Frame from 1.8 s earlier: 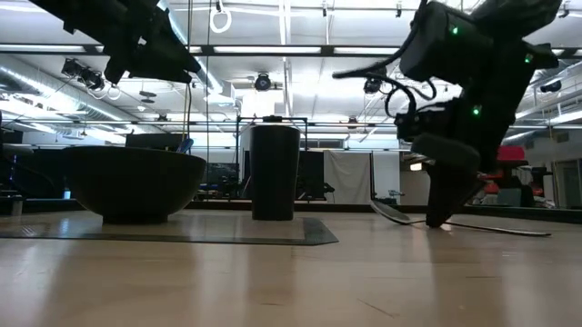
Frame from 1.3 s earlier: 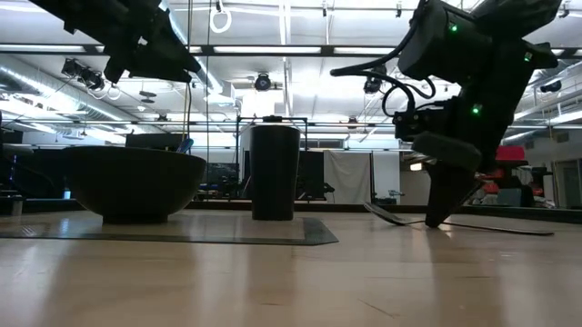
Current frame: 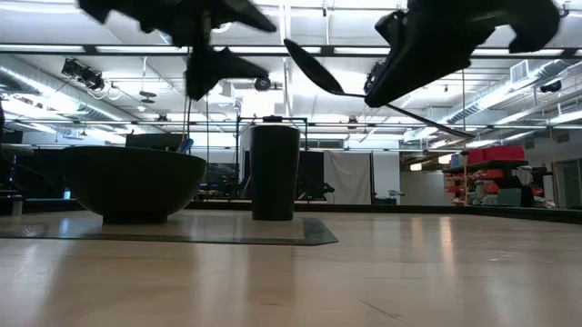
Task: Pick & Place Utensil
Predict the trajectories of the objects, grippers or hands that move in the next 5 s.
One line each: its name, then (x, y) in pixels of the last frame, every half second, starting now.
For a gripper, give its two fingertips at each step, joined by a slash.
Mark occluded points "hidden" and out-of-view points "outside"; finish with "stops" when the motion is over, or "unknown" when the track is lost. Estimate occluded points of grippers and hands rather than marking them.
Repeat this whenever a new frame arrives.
metal spoon: (373, 96) (370, 94) (359, 93) (354, 71) (350, 45) (343, 40) (319, 46) (224, 51) (179, 79) (167, 122) (158, 152)
robot's left gripper: (267, 75)/(275, 33) (322, 86)/(341, 41) (318, 103)/(338, 64) (315, 97)/(331, 55) (323, 73)/(332, 21) (331, 46)/(333, 25) (328, 47)/(328, 46) (213, 34)/(213, 34) (152, 125)/(152, 125) (143, 157)/(144, 157) (140, 165)/(140, 165)
robot's right gripper: (372, 103)/(372, 103) (373, 102)/(372, 102) (365, 95)/(364, 94) (375, 75)/(374, 74) (361, 51)/(360, 49) (356, 45)/(356, 44) (358, 31)/(354, 22) outside outside (358, 8)/outside (347, 20)/(342, 3)

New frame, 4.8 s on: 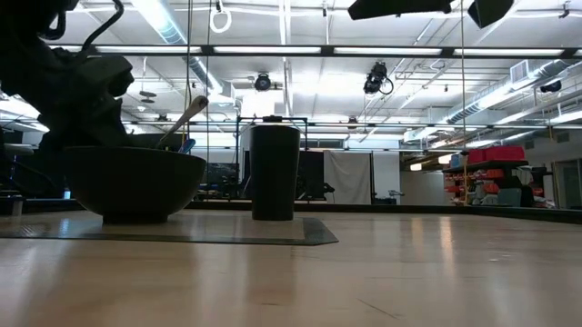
metal spoon: (159, 148) (156, 157) (159, 169) (168, 179) stops
robot's left gripper: (141, 163)/(141, 163) (137, 172)/(138, 171) (137, 180)/(140, 178) (151, 162)/(155, 157) (175, 95)/(177, 87) (192, 79)/(194, 73) (189, 80)/(191, 73) (189, 75)/(190, 68) stops
robot's right gripper: (351, 17)/outside (346, 21)/(341, 5) (346, 21)/(341, 5) (346, 21)/(341, 5) (424, 52)/(406, 54) outside outside outside outside outside outside

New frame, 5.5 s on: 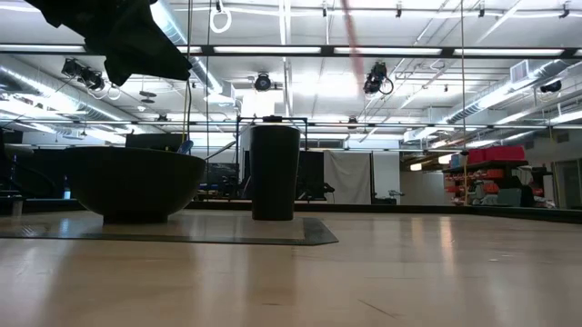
red straw: (348, 18) (293, 47) (289, 99) (291, 125) (298, 128) stops
robot's left gripper: (189, 75)/(191, 68) (189, 75)/(190, 68) (189, 75)/(190, 68) (189, 75)/(190, 68) (189, 75)/(190, 68) (191, 76)/(193, 69) (187, 84)/(188, 78) (155, 78)/(153, 72) (137, 26)/(129, 16) (138, 32)/(128, 24) (144, 83)/(137, 77)
robot's right gripper: outside (299, 13)/(299, 13) (285, 74)/(285, 75) (296, 20)/(301, 40) outside outside/(424, 9) (464, 25)/(459, 30) stops

